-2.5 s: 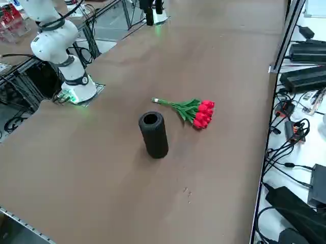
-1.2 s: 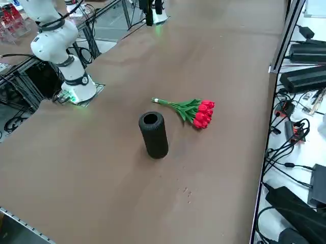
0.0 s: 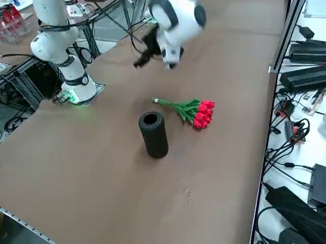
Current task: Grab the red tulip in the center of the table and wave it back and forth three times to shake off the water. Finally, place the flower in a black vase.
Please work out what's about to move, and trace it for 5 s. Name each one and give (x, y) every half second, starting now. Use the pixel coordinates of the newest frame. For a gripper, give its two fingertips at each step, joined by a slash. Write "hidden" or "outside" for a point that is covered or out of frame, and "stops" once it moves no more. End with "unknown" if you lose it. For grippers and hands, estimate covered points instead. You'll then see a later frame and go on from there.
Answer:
red tulip bouquet: (191, 110) (191, 110) (191, 110) (191, 110) (190, 111) (190, 111) (190, 112) (190, 112) (200, 89) (210, 66) (205, 49)
gripper: (137, 70)/(147, 58) (153, 95)/(161, 83) (160, 105)/(168, 93) (163, 109)/(172, 98) (166, 111)/(175, 100) (167, 111)/(175, 102) (170, 109)/(171, 107) (170, 109)/(172, 108) (179, 106)/(180, 105) (186, 87)/(187, 86) (183, 81)/(186, 81)

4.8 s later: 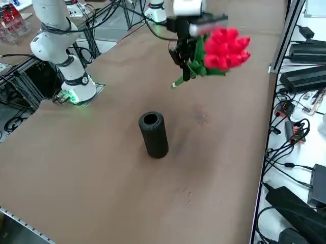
red tulip bouquet: (215, 54) (195, 43) (176, 32) (213, 17) (222, 10) (213, 10) (197, 20) (203, 18) (213, 13) (209, 11) (205, 10)
gripper: (187, 79)/(189, 78) (175, 89)/(178, 88) (158, 80)/(162, 79) (203, 52)/(205, 51) (220, 21)/(222, 20) (211, 25)/(213, 25) (181, 58)/(183, 57) (178, 63)/(180, 61) (211, 27)/(213, 26) (208, 14)/(210, 13) (203, 19)/(205, 18)

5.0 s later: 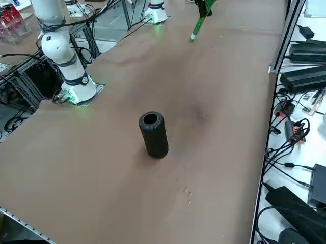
red tulip bouquet: (205, 10) (201, 16) (197, 23) (194, 26) (197, 20) (199, 14) (199, 10) (192, 15) (178, 20) (159, 31) (150, 46)
gripper: (203, 19)/(205, 18) (192, 44)/(194, 43) (164, 73)/(166, 71) (185, 56)/(187, 54) (205, 29)/(206, 28) (203, 17)/(205, 16) (195, 27)/(197, 27) (165, 57)/(168, 56) (155, 62)/(159, 61) (148, 78)/(151, 76) (146, 89)/(149, 88)

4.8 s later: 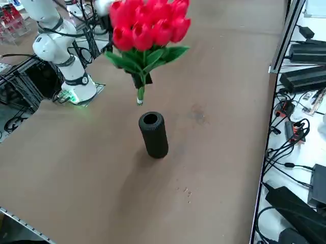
red tulip bouquet: (148, 40) (153, 52) (157, 65) (158, 76) (155, 85) (151, 94) (149, 100) (148, 104) (147, 106) (148, 105) (149, 104)
gripper: (142, 87)/(145, 86) (155, 89)/(158, 88) (158, 99)/(161, 97) (150, 109)/(153, 107) (151, 112)/(153, 111) (150, 116)/(152, 115) (146, 121)/(150, 119) (140, 120)/(156, 114) (130, 109)/(154, 103) (135, 74)/(157, 68) (137, 49)/(154, 38)

